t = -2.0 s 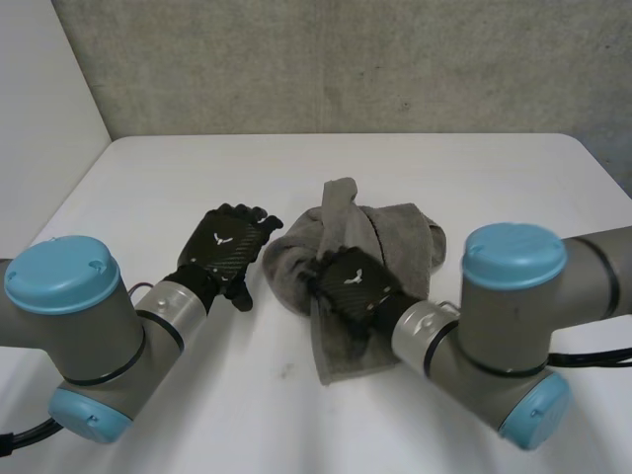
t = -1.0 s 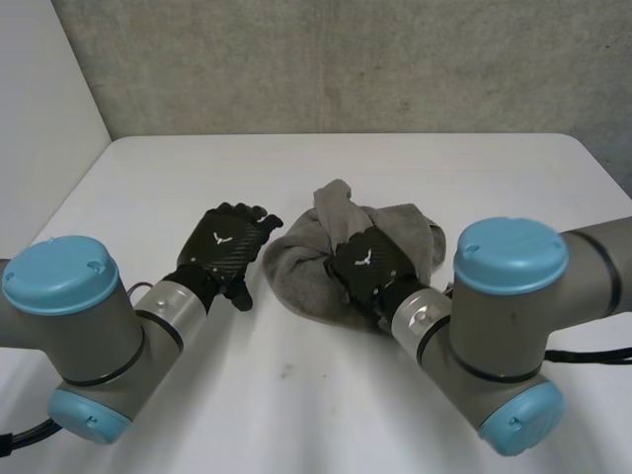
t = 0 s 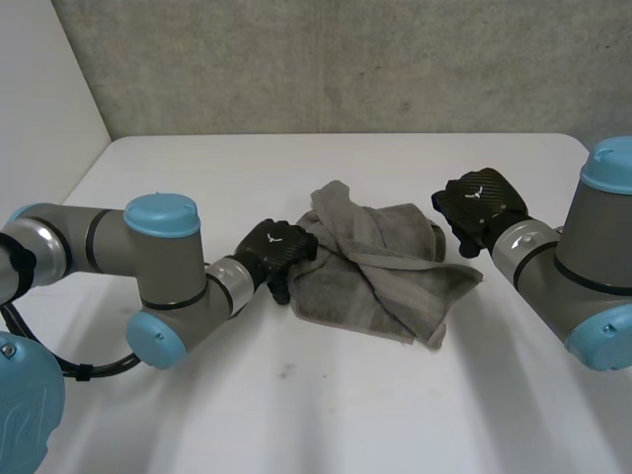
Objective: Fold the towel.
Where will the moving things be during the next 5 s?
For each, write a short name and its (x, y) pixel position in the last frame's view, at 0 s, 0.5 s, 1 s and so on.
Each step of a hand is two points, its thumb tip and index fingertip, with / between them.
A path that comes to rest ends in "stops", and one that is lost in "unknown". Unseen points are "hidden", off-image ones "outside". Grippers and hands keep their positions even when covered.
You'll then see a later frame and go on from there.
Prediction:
gray towel: (375, 269) (375, 269) (376, 255) (356, 238) (317, 216) (308, 128) (345, 238) (373, 291) (367, 293) (373, 294) (384, 290)
left robot hand: (283, 300)/(313, 255) (280, 269)/(299, 247) (265, 245)/(283, 226) (216, 191)/(231, 175) (168, 151)/(181, 137) (181, 103)/(193, 91) (251, 267)/(267, 253) (265, 318)/(282, 301) (257, 324)/(274, 305) (267, 331)/(308, 225) (289, 321)/(296, 235)
right robot hand: (468, 253)/(436, 203) (465, 278)/(433, 199) (464, 231)/(447, 195) (520, 151)/(502, 133) (539, 146)/(519, 127) (490, 122)/(474, 102) (551, 265)/(513, 235) (563, 275)/(515, 201) (399, 278)/(354, 217) (377, 243)/(355, 221) (428, 220)/(409, 200)

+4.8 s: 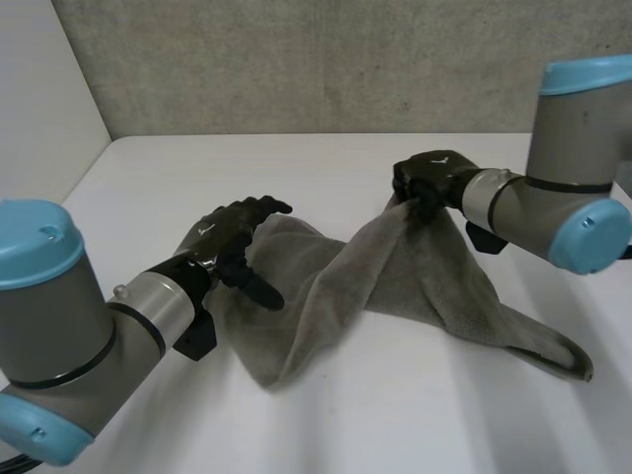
gray towel: (385, 289) (382, 291) (383, 294) (391, 255) (368, 286) (349, 290) (346, 229) (349, 231) (353, 232) (360, 238) (385, 265)
left robot hand: (279, 303)/(289, 209) (303, 347)/(306, 274) (317, 359)/(316, 321) (266, 270)/(270, 246) (211, 234)/(222, 221) (207, 266)/(224, 234) (222, 295)/(245, 218) (226, 274)/(245, 218) (229, 252)/(244, 218) (213, 218)/(225, 201) (120, 130)/(132, 120)
right robot hand: (419, 214)/(399, 197) (442, 229)/(424, 204) (454, 233)/(437, 205) (483, 168)/(467, 139) (458, 196)/(436, 170) (429, 221)/(403, 195) (428, 184)/(404, 152) (442, 191)/(417, 155) (456, 198)/(430, 158) (482, 196)/(454, 156) (551, 161)/(522, 135)

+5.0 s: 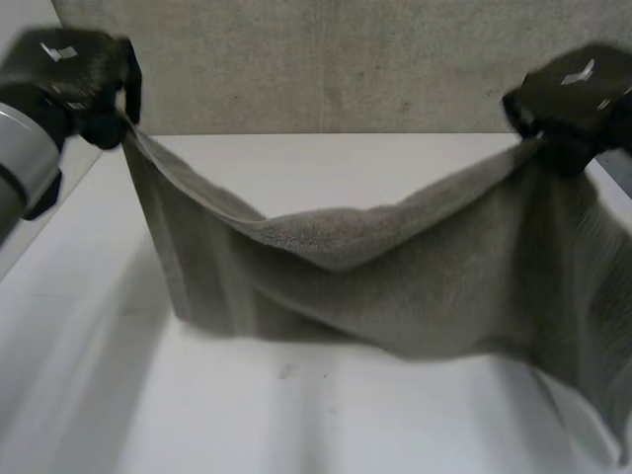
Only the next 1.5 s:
gray towel: (385, 265) (326, 94) (334, 233) (334, 253)
left robot hand: (120, 130)/(132, 120) outside (152, 200)/(160, 193) (156, 235)/(165, 227)
right robot hand: (551, 161)/(522, 135) (508, 22)/(493, 3) (462, 274)/(426, 240) (504, 297)/(446, 223)

